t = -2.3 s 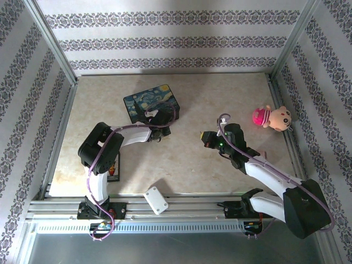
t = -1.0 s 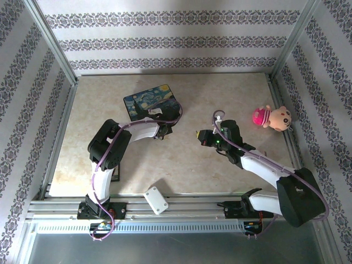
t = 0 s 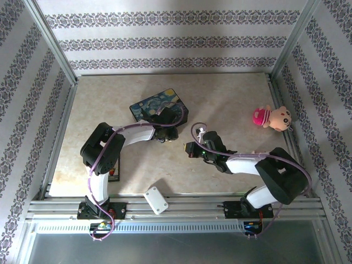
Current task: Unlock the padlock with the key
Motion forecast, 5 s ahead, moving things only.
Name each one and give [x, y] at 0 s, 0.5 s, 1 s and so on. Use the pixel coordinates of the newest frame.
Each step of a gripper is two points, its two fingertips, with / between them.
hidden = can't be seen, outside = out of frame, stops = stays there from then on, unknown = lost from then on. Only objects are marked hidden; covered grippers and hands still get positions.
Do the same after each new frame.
small key: [184, 144] [182, 144] [180, 145] [179, 146] [179, 143] [179, 142] [179, 141] stops
robot's right gripper: [186, 146]/[186, 146] [178, 145]/[178, 145] [180, 147]/[180, 147] [181, 147]/[181, 147] [181, 145]/[181, 145] [181, 143]/[181, 143] [181, 143]/[181, 143] stops

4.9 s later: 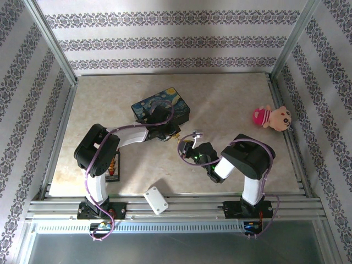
robot's right gripper: [180, 140]/[180, 140] [180, 140]/[180, 140] [180, 139]/[180, 139] [181, 138]/[181, 138] [179, 136]/[179, 136] [180, 133]/[180, 133] [180, 133]/[180, 133] [182, 134]/[184, 135] [190, 138]/[192, 140] [182, 135]/[184, 136] [180, 135]/[182, 136]

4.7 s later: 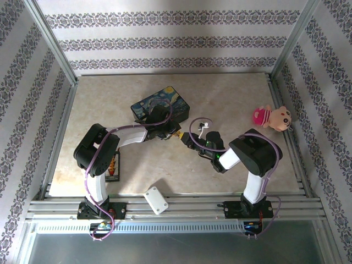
Starry Night tin box: [160, 110] [160, 110] [160, 110] [159, 110] [158, 109] [156, 109] [156, 109] [154, 108] [153, 107] stops
brass padlock: [176, 132] [176, 132] [175, 131] [175, 131] [175, 131] [173, 129] [174, 129] [173, 129] [170, 128] stops
small key: [179, 135] [179, 135] [179, 135] [178, 134] [178, 134] [177, 131] [178, 131] [177, 131] [174, 130] stops
robot's left gripper: [176, 132]/[179, 130] [176, 132]/[179, 130] [176, 132]/[179, 130] [176, 132]/[179, 130] [175, 131]/[178, 129] [174, 129]/[177, 126] [177, 133]/[183, 127] [174, 137]/[183, 129] [170, 132]/[175, 127] [167, 128]/[170, 125] [169, 127]/[170, 126]
robot's right gripper: [181, 134]/[183, 135] [180, 135]/[180, 135] [179, 135]/[179, 135] [179, 135]/[179, 135] [179, 134]/[179, 134] [177, 132]/[177, 132] [179, 131]/[179, 131] [178, 129]/[178, 129] [175, 129]/[175, 129] stops

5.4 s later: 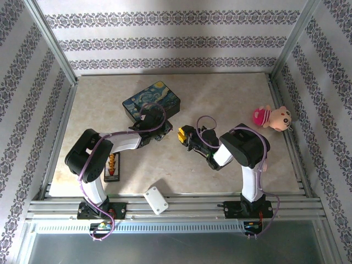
Starry Night tin box: [151, 107] [151, 107] [151, 107] [151, 107] [151, 107] [151, 107] [151, 107] [151, 107] [152, 107] [159, 109] [164, 110]
small key: [172, 130] [169, 133] [168, 135] [168, 135] [168, 136] [168, 136] [168, 136] hidden hidden hidden hidden
robot's left gripper: [169, 127]/[170, 126] [166, 128]/[167, 128] [166, 130]/[168, 129] [165, 134]/[169, 132] [146, 122]/[161, 113] [121, 122]/[136, 111] [121, 121]/[136, 111] [118, 120]/[134, 110] [123, 117]/[137, 110] [130, 116]/[143, 112] [137, 117]/[150, 113]
robot's right gripper: [180, 128]/[179, 133] [180, 131]/[181, 135] [175, 123]/[178, 125] [173, 126]/[177, 127] [169, 128]/[174, 129] [164, 130]/[173, 127] [163, 132]/[173, 128] [162, 132]/[172, 128] [167, 131]/[171, 130] [172, 133]/[175, 132] [175, 138]/[179, 137]

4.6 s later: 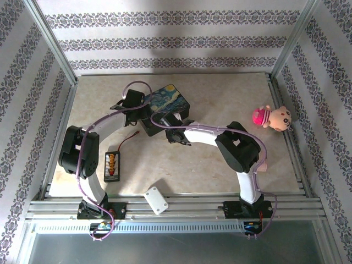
robot's left gripper: [134, 116]/[147, 112] [138, 117]/[150, 113] [138, 117]/[151, 113] [139, 116]/[152, 112] [140, 116]/[152, 112] [141, 116]/[152, 112] [143, 115]/[150, 112] [143, 115]/[150, 113] [138, 119]/[153, 114] [140, 121]/[155, 117] [143, 120]/[154, 117]
robot's right gripper: [174, 135]/[177, 135] [176, 138]/[179, 137] [174, 138]/[177, 138] [174, 138]/[177, 138] [175, 136]/[178, 136] [175, 130]/[177, 131] [178, 129]/[180, 130] [181, 130]/[182, 131] stops

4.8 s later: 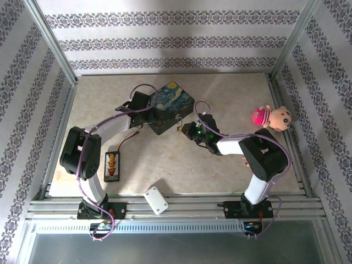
Starry Night tin box: [167, 108] [163, 107] [162, 107] [162, 106] [162, 106] [162, 107] [162, 107] [161, 107] stops
robot's left gripper: [142, 120]/[155, 117] [143, 120]/[153, 117] [143, 120]/[153, 117] [144, 120]/[153, 118] [144, 120]/[153, 118] [144, 120]/[152, 118] [145, 121]/[151, 119] [149, 124]/[154, 122] [149, 126]/[155, 124] stops
robot's right gripper: [182, 128]/[182, 128] [181, 126]/[181, 126] [179, 125]/[179, 125] [178, 124]/[178, 124] [181, 124]/[181, 124] [182, 125]/[182, 125] [182, 123]/[182, 123] [180, 121]/[180, 121] [183, 121]/[191, 125] [173, 127]/[185, 126] [174, 130]/[183, 126]

